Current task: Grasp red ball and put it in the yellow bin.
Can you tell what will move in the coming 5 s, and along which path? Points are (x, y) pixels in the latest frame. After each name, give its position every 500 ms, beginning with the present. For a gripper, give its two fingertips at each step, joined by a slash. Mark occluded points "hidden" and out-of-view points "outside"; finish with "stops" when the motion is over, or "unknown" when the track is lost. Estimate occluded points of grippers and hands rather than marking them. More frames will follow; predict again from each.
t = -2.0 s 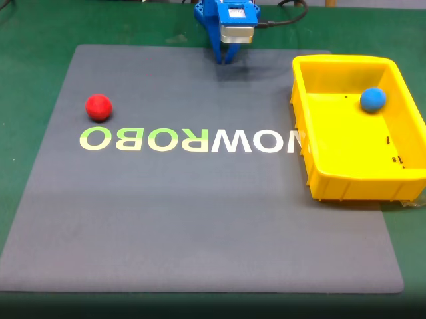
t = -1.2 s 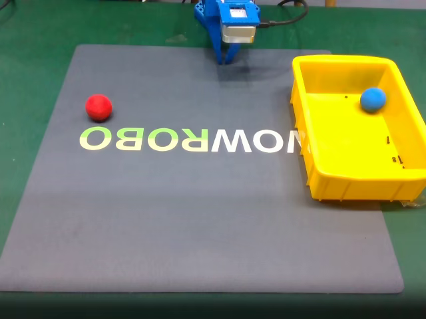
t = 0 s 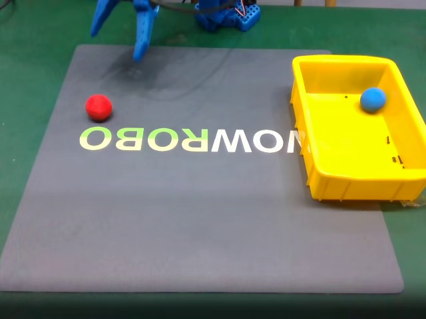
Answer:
red ball: (99, 108) (99, 108) (99, 108) (99, 108) (97, 107) (96, 106) (95, 106) (93, 45) (144, 14) (274, 28) (343, 36)
blue gripper: (93, 35)/(136, 60) (86, 65)/(128, 85) (83, 82)/(124, 104) (77, 106)/(117, 127) (77, 111)/(106, 126) (77, 116)/(96, 126) (77, 118)/(91, 126) (71, 59)/(87, 67) (130, 30)/(139, 37) (284, 45)/(273, 50) (363, 54)/(344, 59)

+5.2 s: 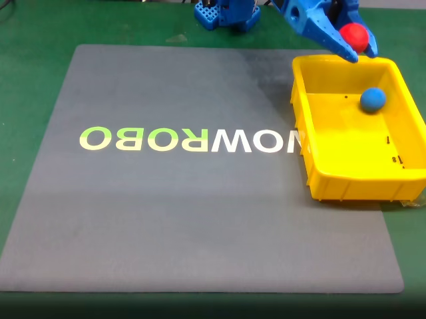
red ball: (353, 39) (349, 78) (352, 112) (379, 125) stops
blue gripper: (373, 56)/(355, 61) (389, 56)/(359, 67) (402, 53)/(362, 67) (405, 35)/(361, 49) outside (222, 48)/(230, 47) (224, 57)/(232, 57) (225, 64)/(233, 64) stops

